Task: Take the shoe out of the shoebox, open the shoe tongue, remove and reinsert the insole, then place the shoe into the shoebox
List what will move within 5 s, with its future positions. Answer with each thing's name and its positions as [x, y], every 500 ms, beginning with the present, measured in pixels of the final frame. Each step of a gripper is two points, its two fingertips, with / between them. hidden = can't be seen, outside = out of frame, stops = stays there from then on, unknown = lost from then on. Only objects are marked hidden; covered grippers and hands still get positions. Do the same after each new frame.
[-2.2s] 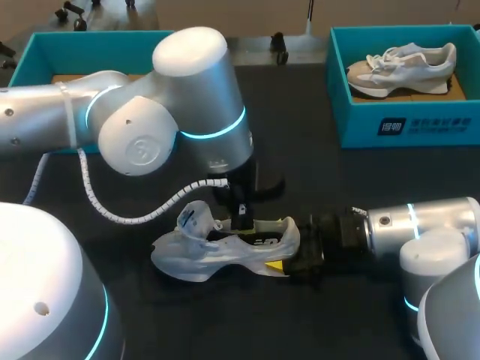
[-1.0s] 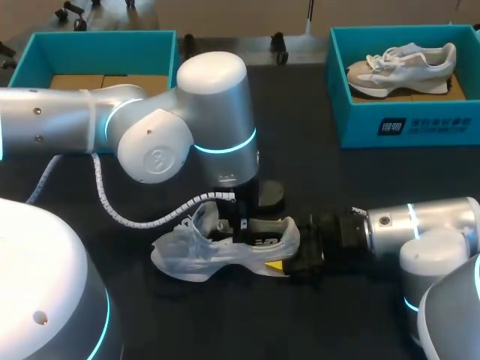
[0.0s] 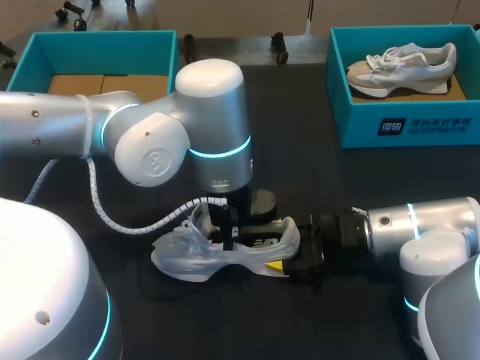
blue and black insole: [227, 245] [227, 249] [227, 247] [227, 246] [226, 243] [225, 239] [225, 233] [233, 231] [235, 236] stops
robot's left gripper: [236, 258]/[236, 258] [235, 250]/[236, 265] [233, 244]/[235, 260] [234, 247]/[234, 249] [234, 242]/[235, 243] [223, 233]/[223, 234] [229, 229]/[229, 230] [241, 222]/[242, 224] [253, 208]/[259, 237] [252, 212]/[255, 228] [261, 214]/[263, 229]

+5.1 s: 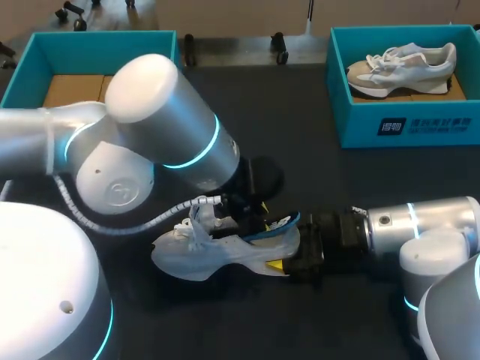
robot's left gripper: [263, 215]/[265, 230] [269, 215]/[269, 216] [260, 212]/[262, 228] [253, 220]/[257, 239] [253, 225]/[257, 245] [256, 225]/[260, 243] [256, 224]/[260, 239] [259, 224]/[259, 226] [259, 221]/[262, 231] [258, 222]/[261, 235] [260, 227]/[261, 229]

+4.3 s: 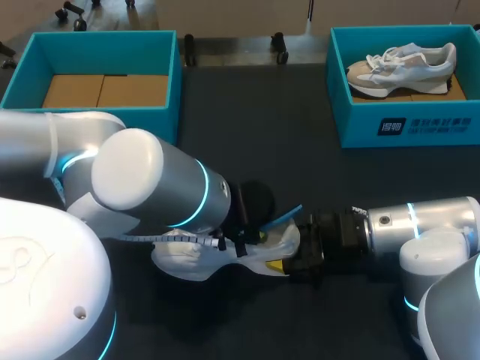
blue and black insole: [239, 233] [241, 231] [246, 228] [260, 221] [277, 208] [289, 190] [290, 162] [287, 138] [284, 121] [274, 107] [272, 93]
robot's left gripper: [256, 221]/[259, 233] [259, 224]/[261, 235] [265, 226]/[265, 228] [279, 217]/[280, 219] [294, 205]/[294, 207] [306, 182]/[307, 184] [305, 151]/[305, 153] [295, 140]/[295, 141] [297, 128]/[297, 130] [282, 89]/[282, 90] [277, 79]/[277, 81]

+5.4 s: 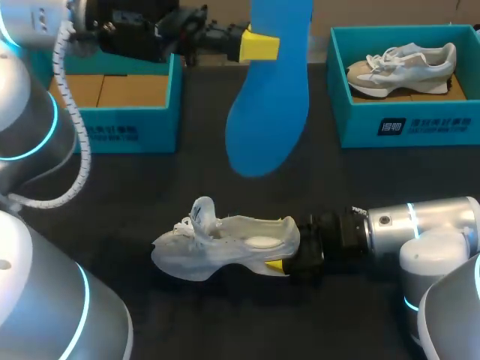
blue and black insole: [271, 81] [251, 80] [235, 88] stops
robot's left gripper: [278, 45]/[278, 47] [258, 43]/[257, 44] [238, 48]/[237, 49] [235, 53]/[234, 54] stops
robot's right gripper: [266, 263]/[266, 234] [266, 263]/[266, 234] [266, 263]/[266, 234] [275, 265]/[273, 229] [287, 253]/[281, 219] [289, 244]/[281, 211] [286, 240]/[284, 206] [283, 245]/[280, 209] [275, 240]/[273, 203] [265, 225]/[261, 190] [257, 238]/[253, 205]

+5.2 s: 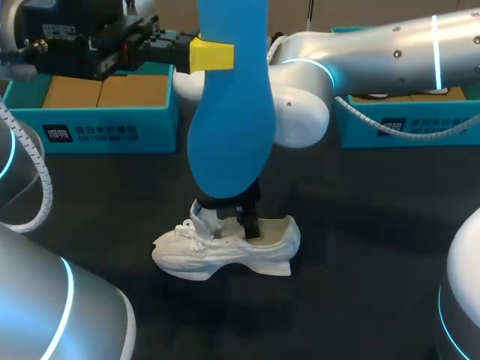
white sneaker: [225, 245] [225, 244] [223, 235] [218, 227] [220, 220] [225, 236] [243, 234] [253, 234] stops
robot's right gripper: [256, 239]/[252, 211] [253, 227]/[253, 224] [252, 221]/[252, 220] [251, 223]/[252, 221] [244, 226]/[245, 225] [246, 246]/[248, 246] [263, 246]/[265, 245] [275, 248]/[277, 248] [268, 247]/[277, 245] [264, 232]/[297, 221] [263, 216]/[295, 210]

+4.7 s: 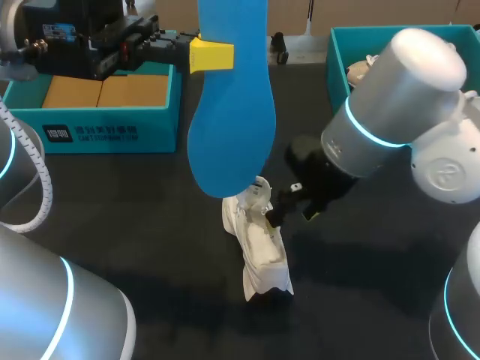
blue and black insole: [233, 91] [233, 91] [233, 91] [233, 91] [233, 91] [235, 81] [240, 66] [243, 56] [240, 69] [238, 76] [237, 83]
robot's left gripper: [235, 54]/[234, 55] [235, 54]/[234, 55] [235, 54]/[234, 55] [235, 54]/[234, 55] [235, 54]/[234, 55] [235, 54]/[234, 55] [234, 43]/[234, 45] [246, 52]/[245, 55] [237, 65]/[237, 68] [242, 79]/[242, 81] [239, 106]/[239, 108]
robot's right gripper: [270, 230]/[303, 218] [267, 205]/[297, 203] [286, 179]/[317, 184] [289, 155]/[315, 166] [302, 148]/[320, 163] [308, 140]/[322, 163] [308, 139]/[321, 162] [308, 140]/[321, 162] [308, 127]/[317, 153] stops

